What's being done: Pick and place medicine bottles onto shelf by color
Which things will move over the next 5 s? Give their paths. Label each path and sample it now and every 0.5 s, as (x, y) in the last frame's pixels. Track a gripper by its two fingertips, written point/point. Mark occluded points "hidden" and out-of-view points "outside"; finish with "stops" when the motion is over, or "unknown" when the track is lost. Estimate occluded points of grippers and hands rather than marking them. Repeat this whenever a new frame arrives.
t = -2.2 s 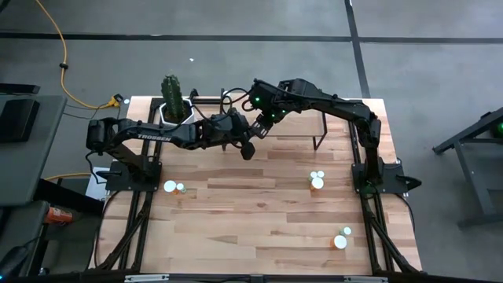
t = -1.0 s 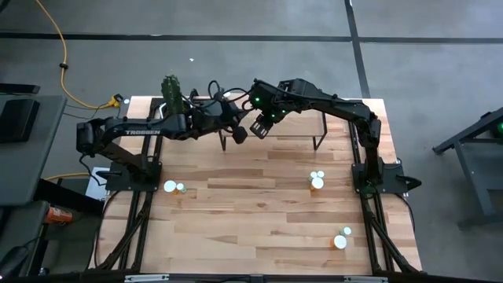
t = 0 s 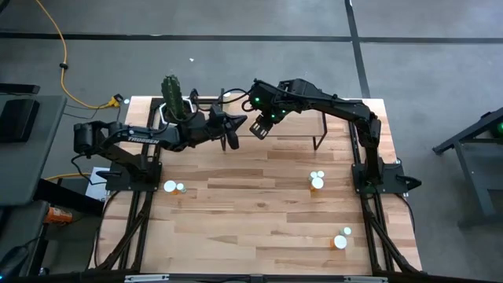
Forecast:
robot's left gripper: (247, 117)/(247, 117) (247, 114)/(247, 114) (253, 114)/(253, 114) (253, 116)/(253, 116) (253, 117)/(253, 117) (253, 120)/(253, 120) (253, 121)/(253, 121) (254, 123)/(254, 123) (254, 124)/(254, 124) (237, 112)/(237, 112) (208, 107)/(208, 107)
robot's right gripper: (260, 125)/(264, 121) (258, 124)/(261, 120) (257, 124)/(260, 120) (257, 124)/(260, 120) (256, 124)/(260, 120) (256, 123)/(259, 120) (254, 122)/(257, 118) (251, 119)/(255, 116) (250, 119)/(254, 115) (252, 109)/(255, 105) (230, 97)/(233, 93)

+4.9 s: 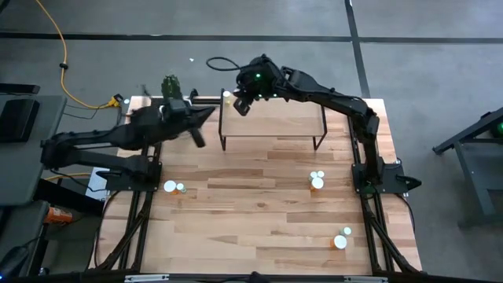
robot's left gripper: (214, 107)/(214, 107) (202, 106)/(202, 106) stops
robot's right gripper: (233, 95)/(236, 90) (226, 99)/(229, 95) (224, 103)/(226, 99) (222, 103)/(225, 99) (223, 103)/(226, 99) (223, 103)/(226, 99) (222, 105)/(227, 98) (222, 104)/(227, 97) (220, 102)/(224, 95) (235, 102)/(238, 96) (235, 107)/(235, 107)

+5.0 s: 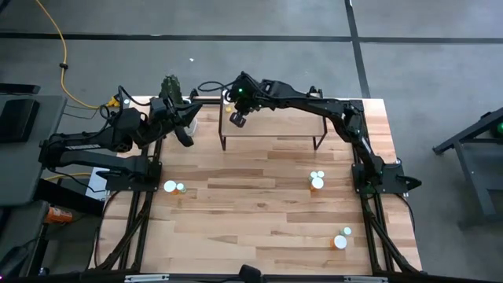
robot's left gripper: (202, 103)/(202, 103) (202, 103)/(202, 103) (202, 103)/(202, 103) (202, 104)/(202, 104) (207, 115)/(207, 115) (210, 128)/(210, 128) (209, 132)/(209, 132) (210, 130)/(210, 130) stops
robot's right gripper: (235, 107)/(235, 107) (229, 105)/(229, 105) (243, 112)/(243, 112) (255, 114)/(255, 114) (284, 128)/(284, 128) (301, 127)/(301, 127) (301, 127)/(301, 127) (301, 125)/(301, 125) (304, 147)/(305, 142) (333, 197)/(337, 189) (335, 181)/(344, 176)

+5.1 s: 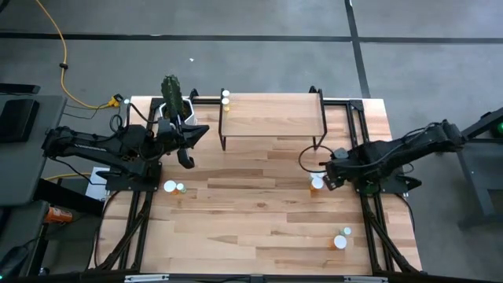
robot's right gripper: (334, 182)/(342, 179) (326, 180)/(326, 180) (315, 182)/(316, 182) (320, 166)/(320, 166) (320, 170)/(322, 166) (323, 175)/(327, 163) (326, 175)/(326, 161) (325, 180)/(324, 167) stops

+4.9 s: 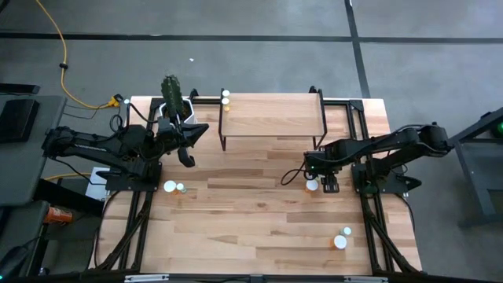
green bottle with white cap: (312, 177) (312, 177) (311, 177) (311, 177) (311, 177) (310, 177) (310, 177) (309, 177) (306, 177) (302, 178) (298, 178)
robot's left gripper: (208, 125)/(208, 125) (209, 125)/(209, 125) (209, 126)/(209, 126) (209, 126)/(209, 126) (209, 126)/(209, 126) (209, 126)/(209, 126) (209, 126)/(209, 126) (209, 126)/(209, 126) (203, 117)/(203, 117) (199, 105)/(199, 105) (222, 120)/(222, 120)
robot's right gripper: (323, 181)/(322, 170) (323, 180)/(322, 170) (322, 179)/(321, 169) (322, 180)/(321, 170) (323, 179)/(322, 169) (320, 180)/(319, 170) (320, 178)/(319, 172) (322, 176)/(321, 170) (292, 139)/(293, 132) (250, 120)/(250, 113) (236, 120)/(237, 113)

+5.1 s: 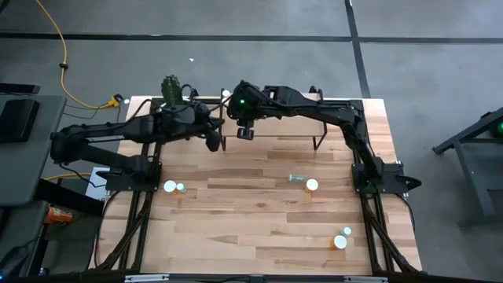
robot's left gripper: (225, 121)/(225, 121) (232, 116)/(232, 116) (226, 111)/(226, 111) (228, 109)/(228, 109) (230, 112)/(230, 112) (196, 96)/(196, 96) (187, 95)/(187, 95) (190, 96)/(190, 96) stops
robot's right gripper: (236, 119)/(237, 112) (233, 115)/(234, 109) (233, 114)/(234, 108) (232, 114)/(234, 108) (231, 113)/(233, 107) (227, 112)/(228, 105) (223, 117)/(225, 111) (224, 115)/(226, 109) stops

